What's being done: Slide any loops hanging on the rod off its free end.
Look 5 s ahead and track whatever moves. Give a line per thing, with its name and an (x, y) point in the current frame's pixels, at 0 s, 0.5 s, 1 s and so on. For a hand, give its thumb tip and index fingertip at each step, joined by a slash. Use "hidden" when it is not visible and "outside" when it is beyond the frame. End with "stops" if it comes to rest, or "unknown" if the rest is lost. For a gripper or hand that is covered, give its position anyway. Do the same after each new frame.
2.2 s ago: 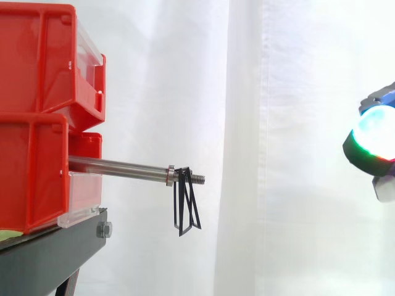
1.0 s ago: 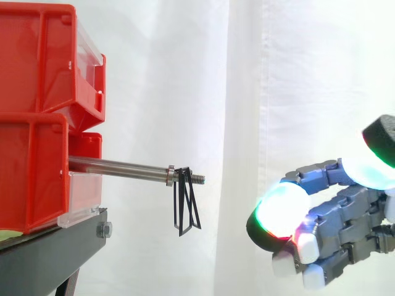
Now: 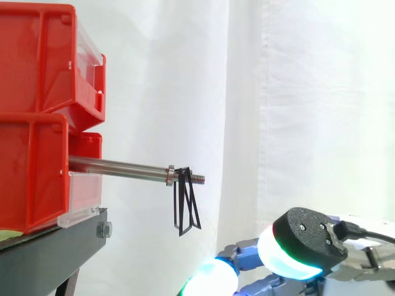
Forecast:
robot hand with glowing fingertips: (276, 256)/(207, 289) (261, 255)/(191, 288) (238, 252)/(168, 288) (215, 241)/(143, 280) (212, 218)/(137, 258) (215, 210)/(142, 248) (220, 198)/(150, 234) (221, 194)/(154, 225) (223, 213)/(160, 236) (223, 215)/(163, 239) (218, 217)/(167, 239)

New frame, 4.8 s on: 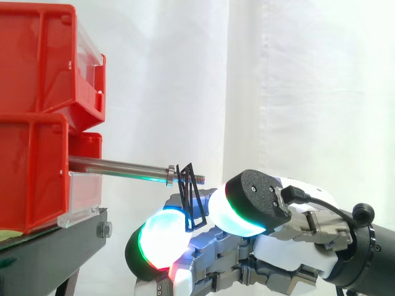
black rectangular loop: (186, 198) (185, 192) (191, 188) (203, 207) (215, 227) (232, 232) (249, 238) (263, 242) (268, 242) (273, 242) (278, 240)
black rectangular loop: (188, 199) (188, 191) (192, 187) (205, 208) (217, 228) (236, 232) (255, 236) (271, 240) (277, 242) (282, 244) (291, 242)
black rectangular loop: (195, 195) (192, 188) (197, 184) (210, 203) (223, 223) (240, 227) (258, 232) (273, 236) (280, 234) (286, 231) (292, 230)
threaded steel rod: (136, 171) (136, 171) (137, 174) (139, 179) (141, 185) stops
robot hand with glowing fingertips: (223, 213)/(164, 240) (216, 210)/(174, 226) (221, 203)/(188, 217) (233, 221)/(202, 238) (245, 240)/(216, 258) (264, 233)/(240, 256) (284, 227)/(265, 253) (300, 222)/(284, 250) (306, 224)/(285, 246) (311, 226)/(285, 243) (311, 223)/(289, 241)

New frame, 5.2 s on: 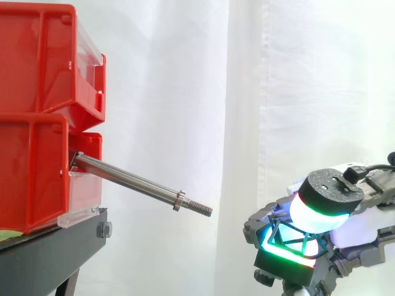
black rectangular loop: (281, 238) (267, 259) hidden hidden hidden hidden hidden hidden hidden hidden hidden
black rectangular loop: (296, 240) (294, 238) (297, 236) (302, 232) (297, 227) (298, 221) (294, 212) (299, 216) (302, 215) (301, 215) (300, 217)
black rectangular loop: (294, 230) (281, 231) (281, 226) (280, 212) (279, 214) (277, 206) (275, 203) (277, 203) (280, 192) (280, 196) (279, 204)
robot hand with glowing fingertips: (310, 221)/(291, 241) (296, 208)/(293, 237) (301, 210)/(293, 236) (307, 209)/(293, 234) (300, 198)/(294, 227) (302, 193)/(293, 221) (295, 183)/(293, 212) (302, 189)/(293, 216) (309, 194)/(291, 218) (304, 191)/(292, 217) (296, 187)/(294, 216)

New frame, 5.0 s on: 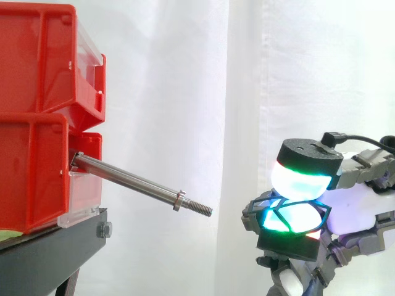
black rectangular loop: (300, 217) (312, 213) (314, 216) (323, 221) (331, 222) (333, 221) (332, 217) (328, 213) (329, 211) (328, 206) (329, 209)
black rectangular loop: (279, 204) (290, 196) (290, 201) (304, 208) (310, 210) (312, 208) (311, 204) (310, 197) stops
robot hand with glowing fingertips: (296, 187)/(294, 216) (314, 192)/(294, 215) (307, 192)/(299, 217) (313, 193)/(310, 222) (322, 194)/(317, 222) (327, 194)/(319, 220) (331, 192)/(318, 217) (336, 190)/(313, 213) (327, 184)/(313, 211) (316, 182)/(314, 212) (327, 184)/(314, 211)

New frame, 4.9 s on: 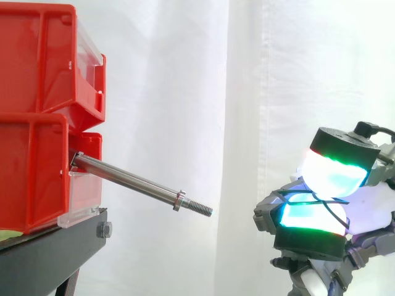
black rectangular loop: (330, 210) (329, 206) (329, 203) (331, 202) (336, 200) (339, 199) hidden hidden hidden hidden hidden
black rectangular loop: (310, 197) (310, 196) (310, 195) (310, 195) (310, 187) (313, 186) (335, 162) (343, 157) (345, 152) (352, 142) (388, 124)
robot hand with glowing fingertips: (328, 184)/(314, 212) (323, 183)/(315, 210) (315, 179)/(315, 209) (304, 170)/(315, 207) (314, 171)/(314, 200) (317, 169)/(315, 197) (345, 148)/(340, 176) (346, 143)/(349, 171) (335, 138)/(350, 166) (343, 127)/(355, 155) (385, 108)/(392, 136)

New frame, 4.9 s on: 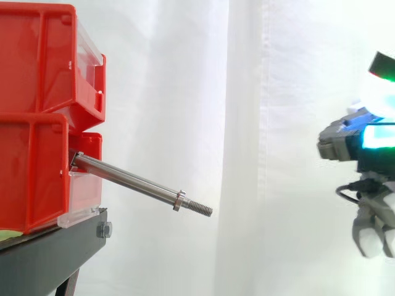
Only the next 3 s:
robot hand with glowing fingertips: (384, 106)/(392, 133) (388, 117)/(393, 145) (392, 129)/(394, 156) (394, 135)/(394, 163) stops

